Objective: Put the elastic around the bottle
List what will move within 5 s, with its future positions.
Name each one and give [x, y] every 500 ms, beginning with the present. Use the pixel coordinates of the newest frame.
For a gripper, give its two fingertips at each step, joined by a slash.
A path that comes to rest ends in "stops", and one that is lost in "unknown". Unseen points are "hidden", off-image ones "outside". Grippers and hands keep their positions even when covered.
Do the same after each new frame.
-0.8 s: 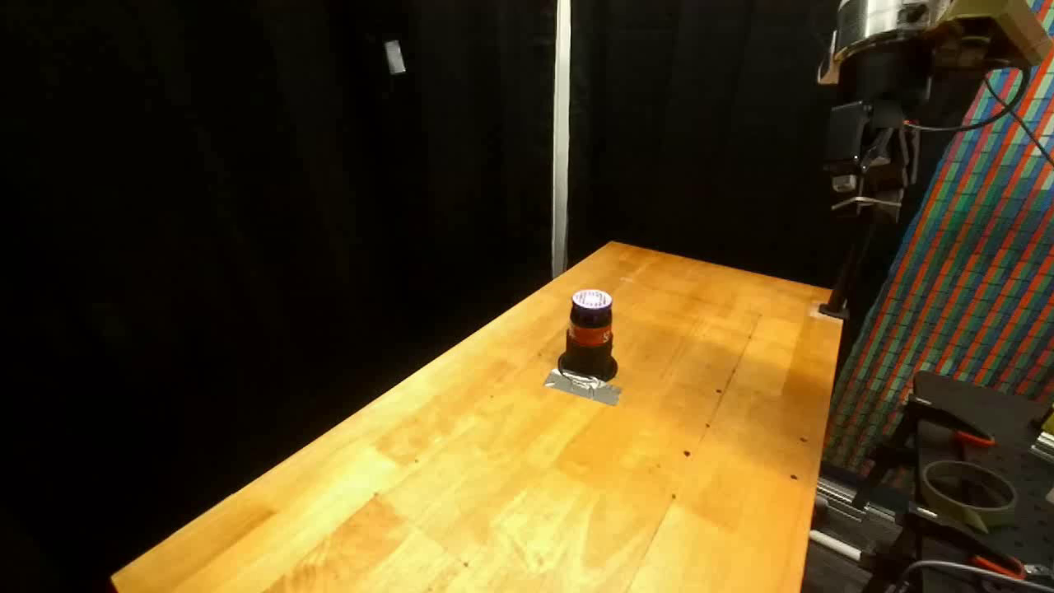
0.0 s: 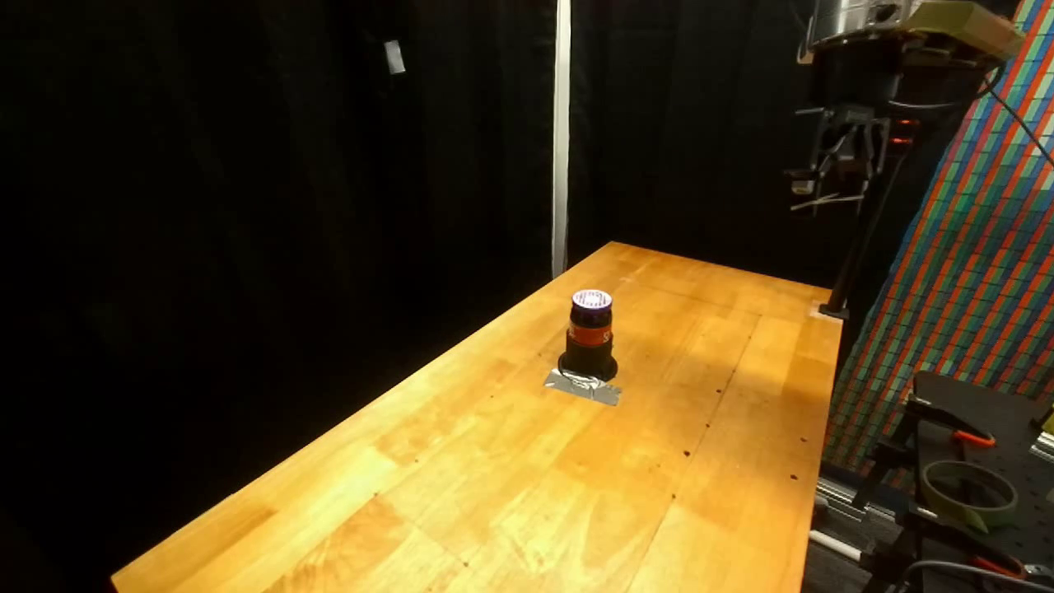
thin rubber band: [827, 201] [737, 232] [646, 264] [581, 290] [584, 297] [592, 306] [611, 318] [611, 315] [609, 316] [608, 317] [595, 298]
gripper: [847, 214]/[806, 217] [702, 223]/[659, 236] [622, 269]/[580, 278] [598, 293]/[558, 303] [594, 293]/[554, 303] [611, 303]/[572, 315] [635, 320]/[598, 332] [646, 329]/[609, 339] [635, 348]/[613, 353] [628, 341]/[628, 341] [596, 292]/[596, 292]

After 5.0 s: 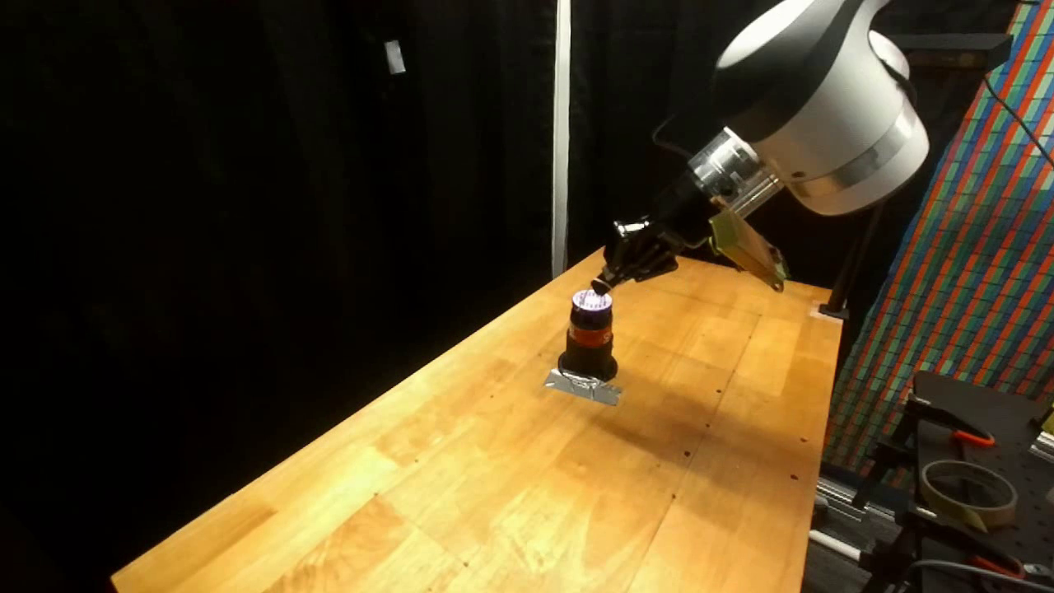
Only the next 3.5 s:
thin rubber band: [595, 298] [595, 293] [618, 338] [609, 335] [603, 330] [597, 323] [593, 317] [592, 312]
gripper: [596, 292]/[596, 292] [584, 261]/[584, 261] [671, 400]/[671, 401] [635, 372]/[635, 372] [614, 353]/[614, 353] [613, 346]/[613, 346] [594, 318]/[594, 318] [591, 313]/[590, 313]

